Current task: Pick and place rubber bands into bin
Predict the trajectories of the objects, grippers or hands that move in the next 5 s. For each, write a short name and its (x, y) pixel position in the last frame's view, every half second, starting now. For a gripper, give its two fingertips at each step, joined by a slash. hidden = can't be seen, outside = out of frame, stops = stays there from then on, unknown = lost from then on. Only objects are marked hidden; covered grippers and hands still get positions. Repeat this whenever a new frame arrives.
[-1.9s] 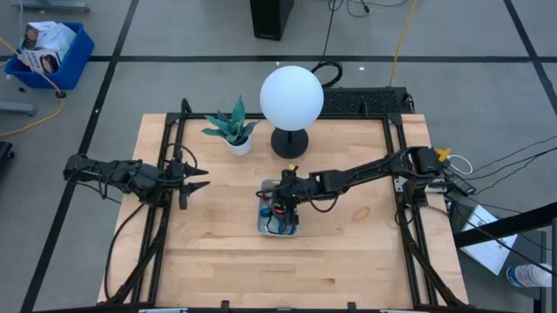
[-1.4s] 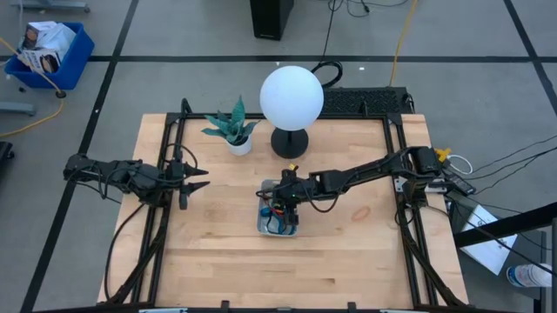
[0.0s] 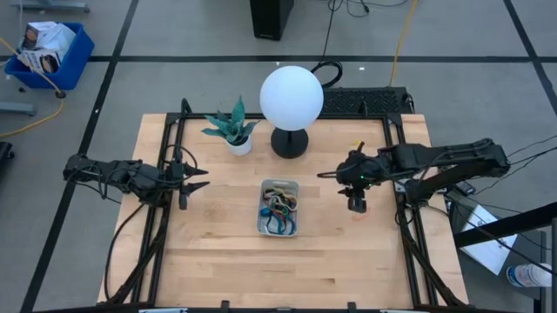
orange rubber band: (361, 214) (361, 214) hidden hidden hidden hidden (327, 191) (313, 188) (294, 189) (271, 207) (270, 219)
robot's right gripper: (337, 192)/(338, 183) (355, 208)/(353, 201) (355, 213)/(352, 206) (358, 216)/(355, 211) (356, 216)/(356, 214) (355, 214)/(355, 214) (335, 194)/(335, 194) (326, 170)/(326, 170) (295, 183)/(295, 183) (271, 203)/(271, 203) (273, 215)/(273, 215)

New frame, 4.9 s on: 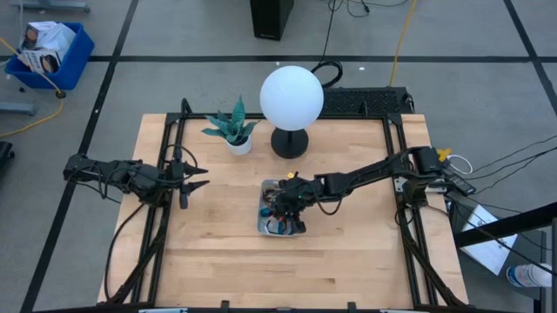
robot's right gripper: (273, 215)/(273, 215) (273, 216)/(272, 214) (277, 203)/(274, 193) (320, 172)/(319, 162) (331, 174)/(330, 165) (342, 173)/(341, 165) (347, 174)/(346, 166) (350, 168)/(350, 160) (355, 166)/(355, 158) (354, 168)/(354, 161) (351, 170)/(352, 162)

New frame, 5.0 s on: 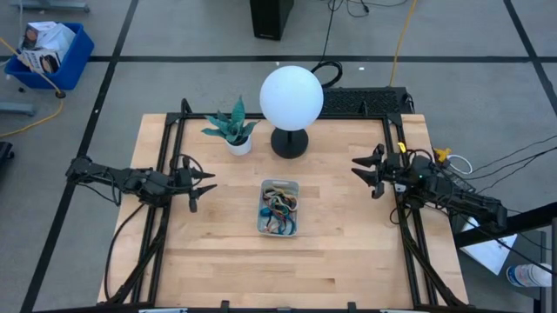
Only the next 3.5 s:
robot's right gripper: (351, 170)/(352, 162) (359, 145)/(365, 140) stops

